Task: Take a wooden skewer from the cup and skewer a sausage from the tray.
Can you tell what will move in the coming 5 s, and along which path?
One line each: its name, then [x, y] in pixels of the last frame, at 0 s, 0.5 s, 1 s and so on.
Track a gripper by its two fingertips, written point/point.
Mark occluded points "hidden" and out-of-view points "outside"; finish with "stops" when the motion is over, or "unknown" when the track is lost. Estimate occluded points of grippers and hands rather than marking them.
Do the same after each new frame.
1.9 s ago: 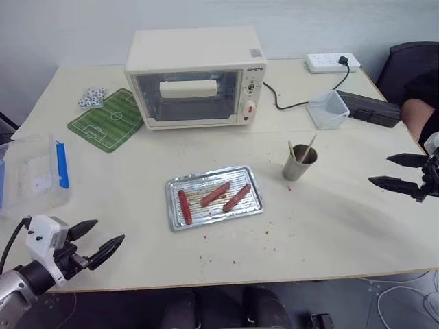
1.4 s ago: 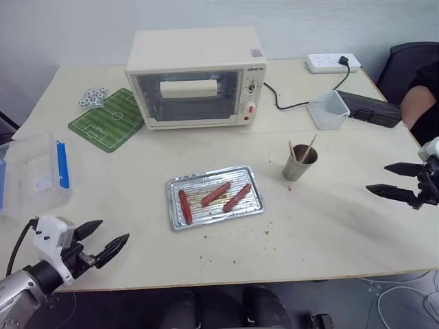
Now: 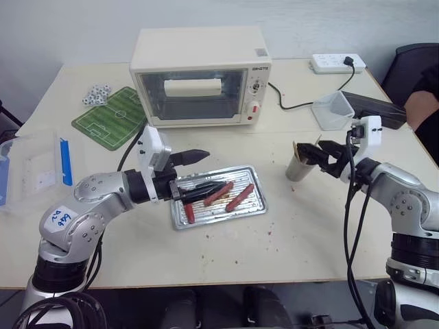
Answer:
wooden skewer: [307, 157] [308, 157] [308, 157] [294, 145] [255, 122] [228, 105] [228, 105] [228, 105] [228, 105] [225, 100] [201, 94]
left gripper: [210, 154]/[227, 183] [212, 154]/[229, 183] [217, 153]/[233, 183] [216, 144]/[234, 173] [206, 125]/[230, 152] [205, 110]/[232, 135] [209, 107]/[233, 126] [215, 106]/[233, 117] [223, 105]/[233, 113] [222, 100]/[226, 105] [192, 100]/[195, 105]
right gripper: [318, 142]/[296, 145] [313, 138]/[303, 141] [313, 135]/[308, 138] [302, 116]/[299, 119] [267, 86]/[265, 90] [244, 68]/[242, 72] [244, 70]/[242, 74] [244, 71]/[242, 75] [245, 71]/[243, 75] [241, 67]/[242, 81] [252, 77]/[248, 83]

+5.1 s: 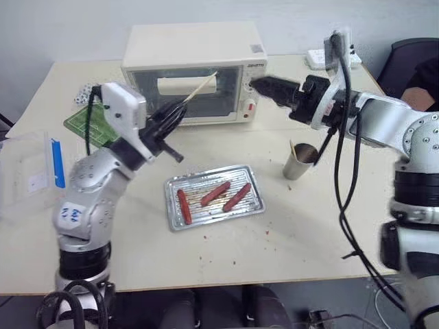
wooden skewer: [195, 93] [180, 144] [183, 156] [191, 152] [193, 145] [194, 155] [195, 172] [201, 170] [207, 168] stops
red sausage: [237, 197] [238, 198] [237, 198] [236, 198] [235, 197] [241, 185] [250, 170] stops
left gripper: [185, 100]/[187, 106] [167, 148]/[170, 152] [172, 157]/[175, 161] [175, 154]/[177, 159] [175, 147]/[178, 152] [177, 156]/[179, 161] [178, 170]/[179, 176] [182, 168]/[183, 173] [186, 165]/[187, 171] stops
right gripper: [254, 80]/[250, 84] [245, 158]/[245, 182] [233, 180]/[238, 198] [229, 190]/[234, 204] [231, 192]/[233, 202] [240, 181]/[241, 190] [252, 165]/[252, 176] stops

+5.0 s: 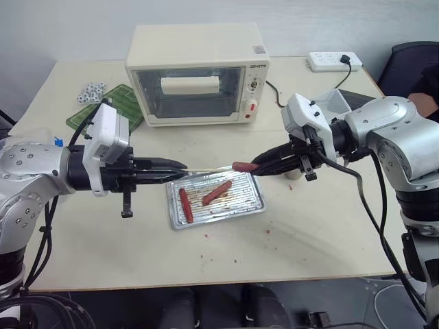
left gripper: [187, 167]/[188, 173] [184, 164]/[185, 171] [188, 167]/[189, 173] [187, 167]/[187, 173] [183, 163]/[184, 169] stops

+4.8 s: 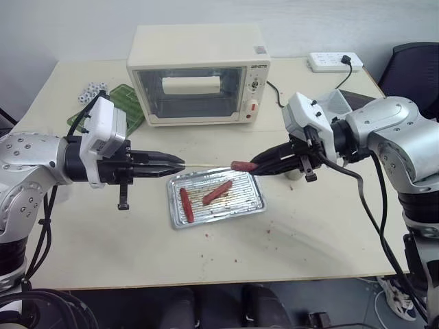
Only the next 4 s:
wooden skewer: [204, 165] [204, 165] [204, 165] [205, 164] [205, 163] [205, 162] [213, 170] [170, 147] [93, 134]
red sausage: [248, 167] [248, 170] [246, 168] [245, 167] [245, 166] [244, 166] [239, 173] [190, 142] [108, 121]
left gripper: [185, 162]/[185, 167] [184, 162]/[185, 167] [185, 162]/[185, 167] [185, 161]/[185, 166] [186, 160]/[186, 165] [186, 159]/[187, 164] [196, 165]/[196, 171] [154, 150]/[156, 155] [83, 141]/[87, 145]
right gripper: [249, 162]/[249, 173] [248, 165]/[248, 176] [246, 163]/[246, 173] [246, 162]/[246, 173] [246, 161]/[246, 172] [246, 161]/[245, 172] [235, 161]/[238, 180] [238, 120]/[235, 147] [243, 85]/[233, 119]

